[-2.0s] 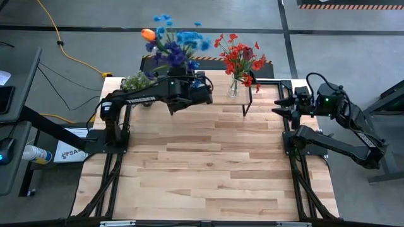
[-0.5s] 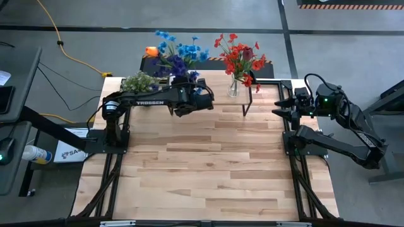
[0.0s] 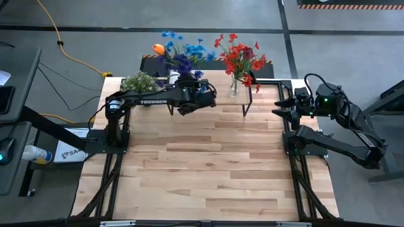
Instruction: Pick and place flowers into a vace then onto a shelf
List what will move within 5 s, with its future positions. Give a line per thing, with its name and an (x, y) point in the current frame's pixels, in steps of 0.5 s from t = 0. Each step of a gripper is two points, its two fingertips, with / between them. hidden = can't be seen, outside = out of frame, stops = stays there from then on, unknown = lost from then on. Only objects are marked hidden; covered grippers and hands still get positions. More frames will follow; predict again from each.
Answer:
robot's left gripper: (181, 75)/(190, 73) (184, 77)/(192, 75) (183, 79)/(194, 77) (182, 78)/(194, 77) (182, 79)/(194, 77) (183, 79)/(194, 78) (183, 80)/(195, 79) (183, 79)/(195, 79) (181, 79)/(196, 78) (182, 80)/(199, 79) (183, 83)/(200, 84)

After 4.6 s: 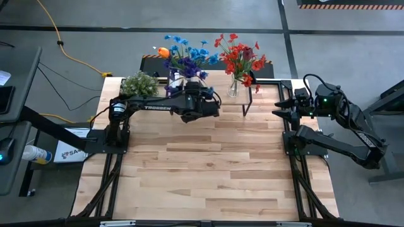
robot's left gripper: (182, 80)/(199, 80) (183, 84)/(200, 85) (183, 87)/(200, 90) (184, 97)/(201, 102) (179, 112)/(196, 122) (169, 120)/(185, 134) (156, 113)/(171, 124) (145, 113)/(157, 125) (139, 109)/(150, 120) (139, 108)/(148, 118) (143, 114)/(150, 124)
robot's right gripper: (271, 111)/(273, 104) (271, 111)/(273, 104) (271, 111)/(273, 104) (271, 111)/(273, 104) (271, 111)/(273, 104) (271, 111)/(273, 104) (288, 113)/(289, 104) (308, 110)/(311, 101) (307, 119)/(308, 108) (303, 124)/(303, 114) (298, 126)/(297, 115)

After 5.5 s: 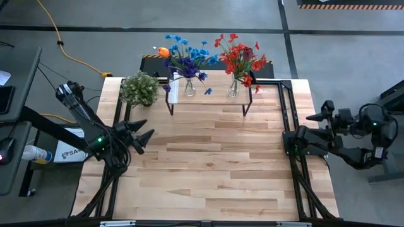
robot's left gripper: (147, 120)/(153, 129) (158, 127)/(165, 138) (176, 115)/(181, 129) (169, 112)/(174, 125) (165, 110)/(172, 123) (164, 108)/(172, 121) (164, 108)/(171, 121) (159, 108)/(168, 121) (159, 109)/(168, 121) (156, 108)/(168, 118) (152, 109)/(162, 119)
robot's right gripper: (306, 129)/(305, 119) (318, 126)/(318, 116) (327, 149)/(321, 137) (311, 149)/(305, 138) (293, 142)/(289, 132) (287, 132)/(285, 121) (270, 131)/(267, 121) (267, 128)/(265, 118) (260, 128)/(258, 118) stops

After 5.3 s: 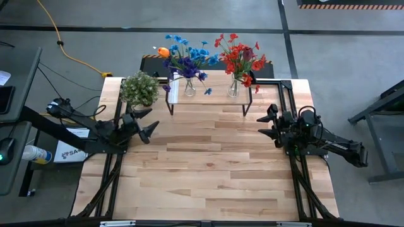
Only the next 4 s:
robot's left gripper: (152, 109)/(159, 122) (152, 112)/(159, 124) (154, 117)/(159, 131) (155, 120)/(158, 135) stops
robot's right gripper: (259, 130)/(257, 121) (259, 134)/(256, 125) (263, 145)/(258, 135) stops

